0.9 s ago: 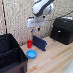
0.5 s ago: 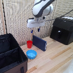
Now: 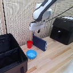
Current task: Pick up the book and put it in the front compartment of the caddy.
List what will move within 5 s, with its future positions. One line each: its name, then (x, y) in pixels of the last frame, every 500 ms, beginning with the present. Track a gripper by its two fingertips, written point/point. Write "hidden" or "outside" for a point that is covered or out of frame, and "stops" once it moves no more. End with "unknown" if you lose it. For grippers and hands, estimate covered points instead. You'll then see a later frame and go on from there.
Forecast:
dark blue book: (39, 43) (39, 43) (39, 43) (39, 43) (40, 43) (42, 43) (43, 39) (43, 32) (45, 27) (46, 24) (43, 24)
gripper: (39, 33)/(34, 34) (40, 35)/(36, 37) (41, 38)/(36, 39) (42, 41)/(37, 42) (41, 41)/(38, 42) (43, 41)/(41, 41) (43, 37)/(41, 37) (44, 30)/(42, 30) (46, 25)/(44, 25) (48, 23)/(45, 22) (47, 20)/(45, 20)

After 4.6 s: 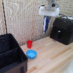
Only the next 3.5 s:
dark blue book: (46, 24) (42, 24) (39, 24) (35, 23) (30, 27) (25, 31) (19, 34) (13, 41)
gripper: (48, 22)/(46, 22) (47, 20)/(45, 20) (42, 22)/(41, 21) (38, 22)/(36, 21) (33, 24)/(31, 23) (28, 27)/(27, 26) (24, 30)/(23, 28) (18, 35)/(16, 33)

